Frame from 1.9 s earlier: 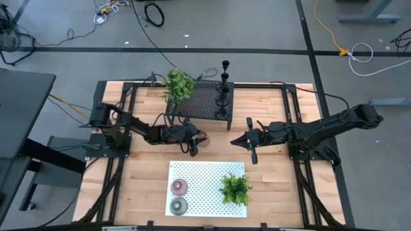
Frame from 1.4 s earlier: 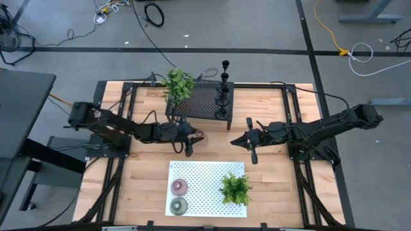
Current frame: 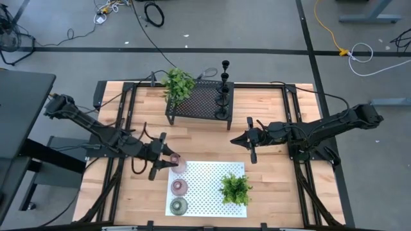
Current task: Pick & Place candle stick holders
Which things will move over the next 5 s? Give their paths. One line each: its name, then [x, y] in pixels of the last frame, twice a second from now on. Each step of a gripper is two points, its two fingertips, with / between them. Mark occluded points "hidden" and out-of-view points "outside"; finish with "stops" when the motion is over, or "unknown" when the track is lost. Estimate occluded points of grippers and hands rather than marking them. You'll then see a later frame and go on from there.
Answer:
robot's left gripper: [180, 158]/[179, 164] [182, 161]/[181, 168] [183, 162]/[181, 169] [186, 163]/[184, 171] [186, 163]/[184, 171] [186, 163]/[184, 171] [186, 162]/[184, 171] [187, 162]/[184, 173] [187, 158]/[185, 169] [181, 129]/[183, 141] [170, 120]/[172, 129]
robot's right gripper: [230, 142]/[230, 142] [230, 142]/[230, 142] [230, 142]/[230, 142] [230, 142]/[230, 142] [230, 142]/[230, 142] [230, 142]/[230, 142] [230, 142]/[230, 142] [230, 142]/[230, 142] [230, 142]/[230, 142] [231, 136]/[231, 136] [249, 120]/[249, 119]

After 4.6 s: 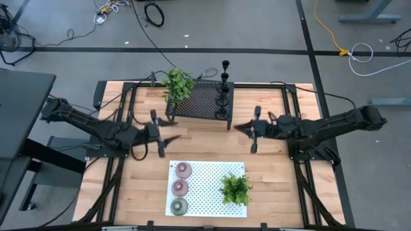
robot's left gripper: [179, 124]/[182, 136] [168, 120]/[170, 128] [165, 130]/[166, 137] [165, 133]/[165, 140] [165, 133]/[165, 140] [161, 127]/[161, 135] stops
robot's right gripper: [233, 128]/[233, 128] [251, 120]/[251, 120] [254, 127]/[254, 127] [253, 126]/[253, 126] [253, 126]/[253, 126] [266, 118]/[266, 118] stops

